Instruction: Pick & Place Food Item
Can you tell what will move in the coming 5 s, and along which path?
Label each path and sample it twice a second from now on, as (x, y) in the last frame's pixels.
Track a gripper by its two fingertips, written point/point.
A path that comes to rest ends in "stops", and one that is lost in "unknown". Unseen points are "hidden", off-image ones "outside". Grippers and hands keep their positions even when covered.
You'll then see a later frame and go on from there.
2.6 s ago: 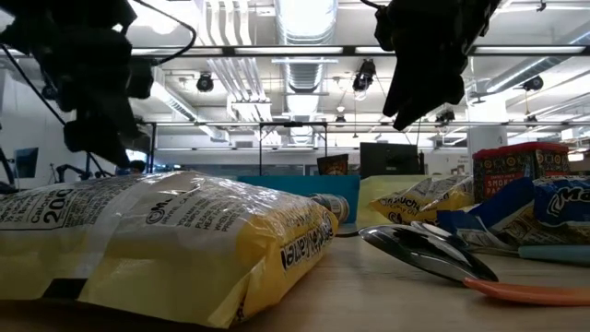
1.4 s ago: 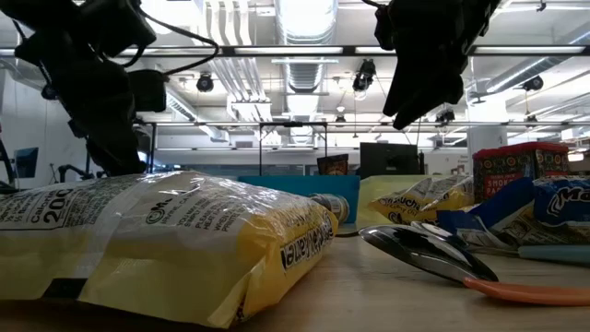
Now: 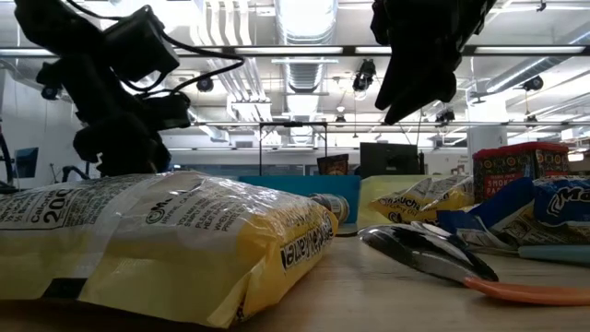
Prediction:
white-capped seasoning jar: hidden hidden hidden (152, 196) (213, 130) (261, 71) (274, 46) (279, 31) (277, 28) (279, 23) (292, 18)
robot's left gripper: (175, 209)/(165, 210) (179, 214)/(168, 220) (174, 212)/(168, 212) (166, 204)/(163, 195) (199, 150)/(208, 124) (262, 72)/(275, 40) (262, 65)/(273, 31) (270, 49)/(279, 12) (269, 44)/(279, 6) (268, 48)/outside (273, 51)/outside
robot's right gripper: (378, 109)/(386, 123) (376, 108)/(385, 122) (360, 87)/(360, 102) (360, 87)/(358, 100) (347, 48)/(338, 58) (318, 41)/(310, 36) (308, 44)/(297, 34) (302, 39)/(292, 30) (302, 43)/(293, 35) (301, 42)/(294, 37) (311, 24)/(317, 26)

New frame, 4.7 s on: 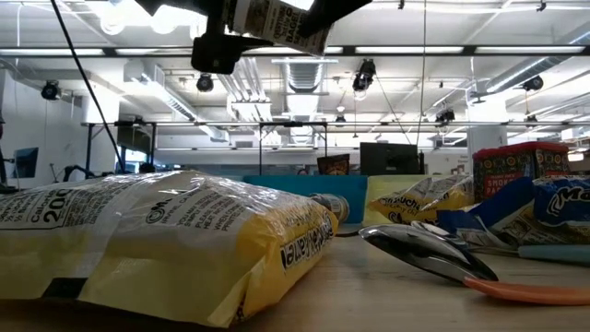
white-capped seasoning jar: (279, 21) (297, 17) (300, 12) (299, 9) (298, 5) (290, 22) (283, 40) (276, 58) (271, 92) (266, 126) (265, 136)
robot's left gripper: (270, 43)/outside (277, 49)/(294, 1) (281, 41)/outside (282, 37)/outside (287, 20)/outside (287, 17)/outside (278, 50)/(288, 22) (264, 64)/(278, 43) (269, 115)/(286, 100) (253, 131)/(272, 122) (251, 131)/(271, 123)
robot's right gripper: (303, 36)/(302, 35) (312, 23)/(317, 26) (312, 21)/(319, 22) (311, 16)/(318, 18) (309, 11)/(317, 14) (308, 11)/(318, 14) outside/(351, 7) outside/(373, 7) outside/(398, 2) stops

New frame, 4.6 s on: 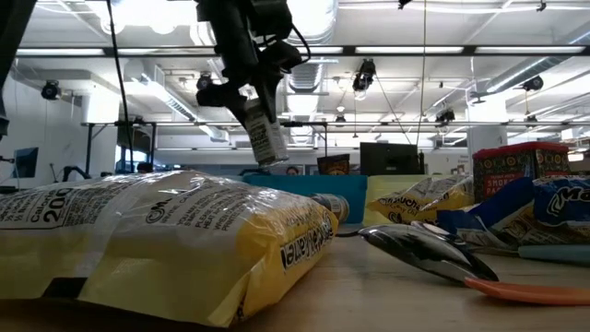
white-capped seasoning jar: (265, 133) (265, 136) (265, 161) (260, 169) (259, 170) (253, 170) (243, 189) (244, 183) (247, 177) stops
blue plastic bin: (305, 200) (305, 200) (305, 200) (305, 200) (303, 200) (296, 199) (286, 198) stops
robot's left gripper: (251, 130)/(270, 122) (253, 135)/(272, 127) (254, 159)/(274, 153) (250, 165)/(270, 160) (249, 165)/(269, 160) (241, 166)/(261, 161) (233, 174)/(257, 170) (237, 174)/(260, 169) (238, 154)/(261, 146) (227, 169)/(250, 163) (231, 158)/(254, 150)

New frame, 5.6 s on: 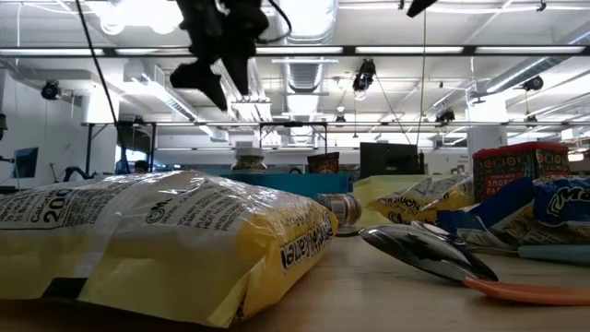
yellow ramen packet: (431, 203) (431, 203) (431, 203) (431, 203) (431, 203) (430, 203) (428, 203) (425, 201) (405, 188) (368, 199) (361, 203)
robot's left gripper: (225, 109)/(244, 93) (206, 86)/(218, 65) (177, 91)/(189, 67) (176, 90)/(188, 66) (175, 90)/(186, 66) (175, 90)/(185, 66) (176, 90)/(185, 66) (175, 90)/(185, 66) (175, 90)/(185, 66) (174, 85)/(180, 58) (174, 84)/(179, 56)
robot's right gripper: outside/(409, 17) (436, 33)/(421, 54) (459, 87)/(415, 93) (485, 157)/(428, 145) (485, 200)/(424, 173) (477, 211)/(420, 183) (455, 205)/(425, 189) (435, 191)/(434, 190) (416, 161)/(416, 161) (380, 39)/(380, 40) (386, 35)/(386, 36)

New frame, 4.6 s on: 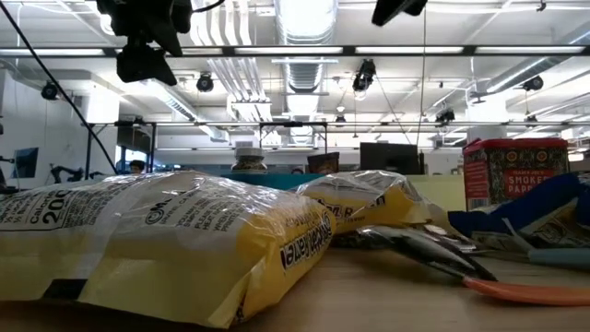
robot's right gripper: (378, 24)/(378, 24) (385, 40)/(385, 44) (361, 102)/(383, 126) (360, 176)/(378, 177) (375, 195)/(384, 192) (376, 180)/(377, 180) (370, 116)/(370, 116) (353, 108)/(362, 119) (351, 160)/(377, 175) (368, 229)/(384, 222) (370, 229)/(377, 225)

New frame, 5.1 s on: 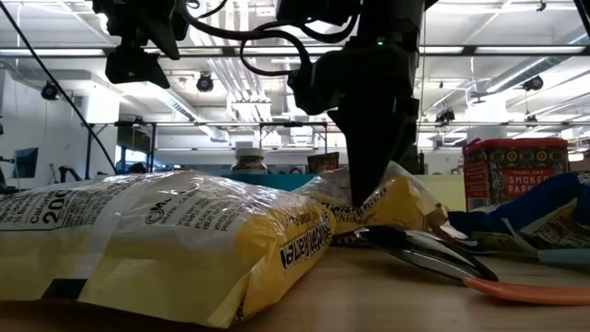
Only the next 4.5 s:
yellow ramen packet: (368, 203) (368, 201) (364, 201) (351, 157) (338, 113) (327, 73) (319, 64) (311, 63) (296, 59) (275, 46)
robot's left gripper: (167, 87)/(176, 60) (167, 87)/(177, 60) (167, 87)/(177, 60) (170, 85)/(183, 57) (214, 47)/(229, 9) (232, 60)/(248, 22) (239, 90)/(261, 55) (249, 79)/(271, 28) (245, 81)/(274, 23) (250, 73)/(277, 16)
robot's right gripper: (370, 228)/(376, 225) (370, 199)/(374, 199) (377, 192)/(377, 192) (363, 102)/(363, 102) (347, 70)/(347, 70) (341, 59)/(341, 60) (331, 50)/(332, 50) (329, 50)/(329, 50) (311, 44)/(311, 44) (289, 28)/(289, 28)

